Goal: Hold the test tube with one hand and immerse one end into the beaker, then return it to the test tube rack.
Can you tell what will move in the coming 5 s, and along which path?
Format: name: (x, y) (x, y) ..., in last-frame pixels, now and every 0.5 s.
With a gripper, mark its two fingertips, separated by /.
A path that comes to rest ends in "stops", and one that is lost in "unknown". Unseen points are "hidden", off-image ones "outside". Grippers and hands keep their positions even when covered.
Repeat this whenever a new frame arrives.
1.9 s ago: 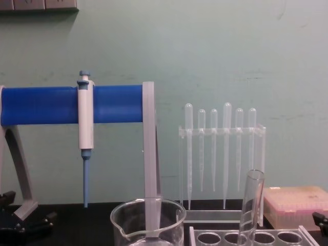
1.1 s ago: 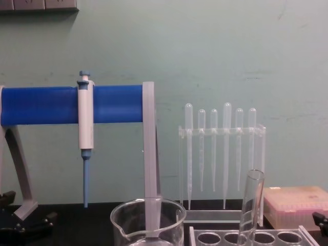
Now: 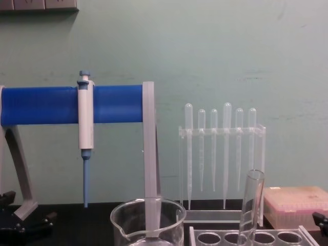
glass test tube: (247, 237) (247, 237) (247, 237) (247, 237) (247, 237) (247, 237) (247, 237) (246, 237) (246, 235) (251, 193) (255, 159)
robot's right gripper: (317, 218)/outside (316, 215)/outside (315, 191)/outside outside/(327, 204) (279, 236)/(288, 191) (240, 231)/(253, 192) (242, 227)/(253, 195) (247, 216)/(251, 202) (249, 213)/(252, 204) (254, 169)/(257, 163) (259, 123)/(262, 119)

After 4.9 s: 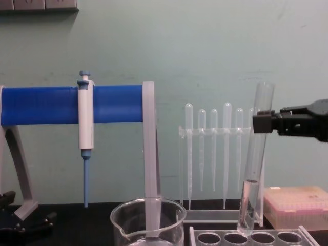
glass test tube: (255, 159) (254, 157) (254, 155) stops
robot's right gripper: (258, 126)/(261, 122) (257, 118)/(260, 114) (253, 119)/(256, 115) stops

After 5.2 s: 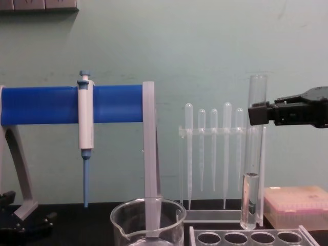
glass test tube: (253, 152) (214, 143) (175, 133) (154, 141) (156, 175) (156, 201) (154, 217) (153, 220) stops
robot's right gripper: (254, 118)/(257, 114) (216, 99)/(219, 95) (166, 76)/(169, 73) (151, 103)/(155, 99) (155, 140)/(158, 135) (152, 175)/(155, 169) (151, 190)/(154, 183) stops

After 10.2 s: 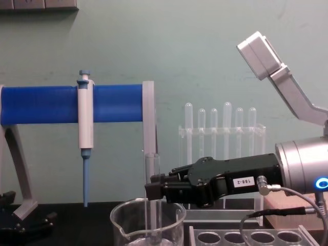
glass test tube: (153, 220) (153, 220) (152, 212) (151, 170) (167, 120) (219, 135) (240, 159) (242, 175) (242, 188) (242, 201) (244, 210)
robot's right gripper: (151, 191)/(154, 185) (151, 191)/(154, 185) (150, 187)/(153, 180) (147, 137)/(151, 132) (167, 83)/(170, 80) (222, 94)/(224, 90) (242, 129)/(244, 123) (241, 143)/(243, 136) (239, 154)/(242, 148) (243, 171)/(245, 164) (245, 186)/(248, 179)

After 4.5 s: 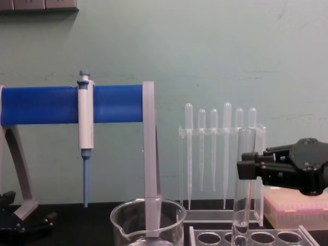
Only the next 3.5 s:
glass test tube: (242, 201) (244, 210) (245, 221) (249, 236) stops
robot's right gripper: (243, 171)/(245, 164) (245, 186)/(248, 179) (245, 191)/(247, 184) (240, 196)/(247, 178) (227, 153)/(242, 125) (253, 114)/(288, 100) (265, 157)/(308, 145) (263, 168)/(305, 154)

